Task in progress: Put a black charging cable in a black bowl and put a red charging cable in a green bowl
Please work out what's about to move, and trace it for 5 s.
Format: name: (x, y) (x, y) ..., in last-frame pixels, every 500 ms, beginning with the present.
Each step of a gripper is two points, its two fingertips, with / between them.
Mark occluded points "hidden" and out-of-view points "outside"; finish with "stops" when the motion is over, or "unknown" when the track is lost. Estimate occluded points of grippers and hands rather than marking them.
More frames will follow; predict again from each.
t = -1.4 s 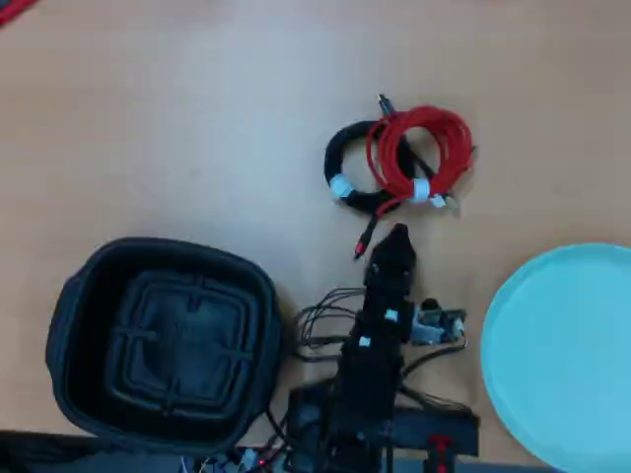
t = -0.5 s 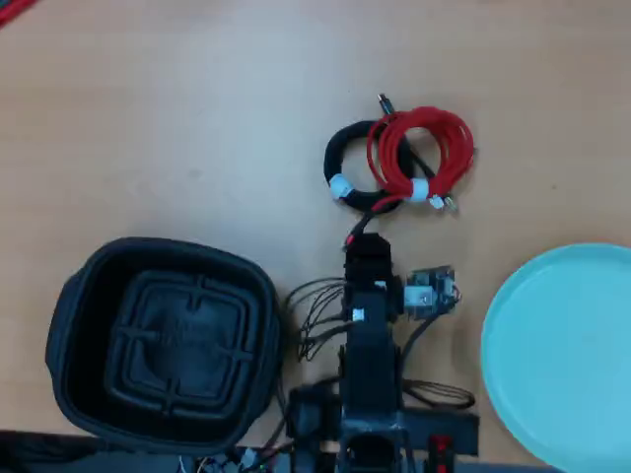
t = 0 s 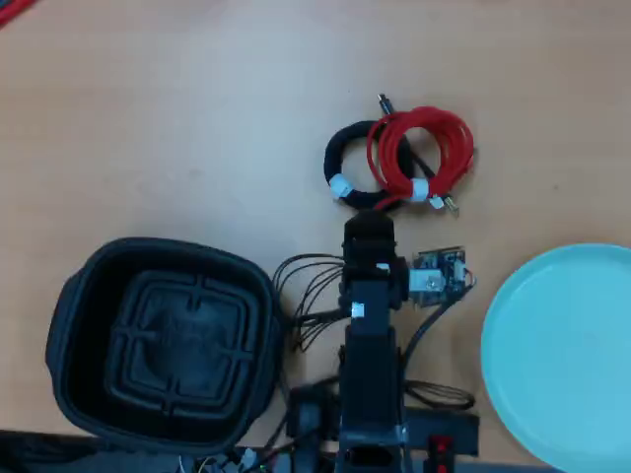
black coiled charging cable: (371, 166) (371, 166) (371, 166) (370, 166) (370, 166) (369, 167) (362, 166) (350, 163) (338, 152) (339, 141) (309, 162)
red coiled charging cable: (419, 157) (419, 157) (419, 157) (419, 157) (419, 157) (419, 157) (415, 154) (405, 149) (394, 131) (406, 116) (411, 109)
black robot gripper: (369, 215)/(370, 238) (357, 195)/(360, 222) (346, 175)/(351, 205) (339, 167)/(345, 196) (336, 165)/(343, 193) (333, 164)/(340, 189) (335, 171)/(339, 184) (326, 169)/(330, 182) (317, 162)/(321, 174) (313, 152)/(317, 165) (293, 175)/(298, 186)

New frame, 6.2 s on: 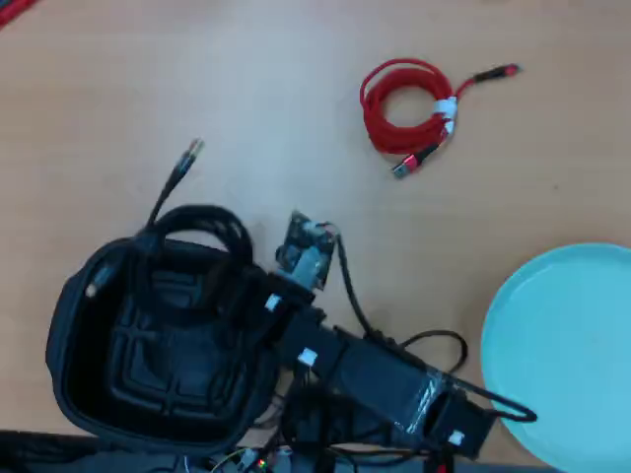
black coiled charging cable: (187, 262) (186, 285) (185, 307) (183, 330) (194, 345) stops
black robot gripper: (219, 283)/(230, 289) (217, 303)/(229, 307) (216, 324)/(228, 326) (214, 344)/(228, 345) (192, 324)/(224, 335) (201, 176)/(228, 204) (251, 133)/(269, 166) (309, 109)/(318, 145) (338, 78)/(343, 115) (359, 89)/(361, 126) (387, 106)/(385, 143)

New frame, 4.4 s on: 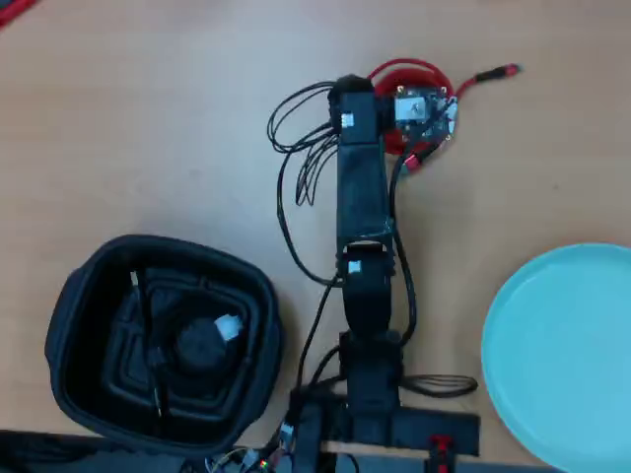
red coiled charging cable: (411, 109) (411, 109) (409, 112) (406, 115) (398, 124) (393, 122) (398, 111) (450, 122) (499, 191) (566, 236) (609, 290)
black robot gripper: (353, 86)/(356, 123) (382, 103)/(380, 140) (385, 113)/(382, 147) (381, 122)/(379, 152) (376, 140)/(375, 157) (367, 140)/(367, 153) (368, 128)/(368, 141) (416, 140)/(413, 153) (462, 204)/(455, 216) (525, 242)/(514, 251) (585, 296)/(574, 301)

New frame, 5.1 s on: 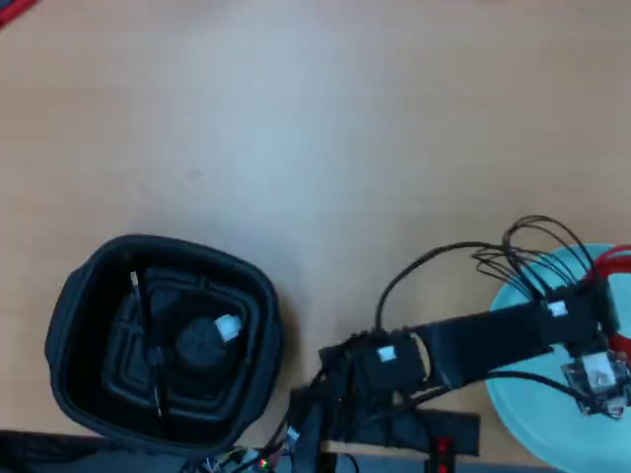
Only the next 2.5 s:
red coiled charging cable: (618, 301) (610, 335) (608, 345) (605, 355) stops
black robot gripper: (597, 307)/(586, 311) (588, 337)/(571, 340) (591, 345)/(567, 347) (594, 353)/(563, 355) (615, 305)/(582, 314) (524, 221)/(505, 241)

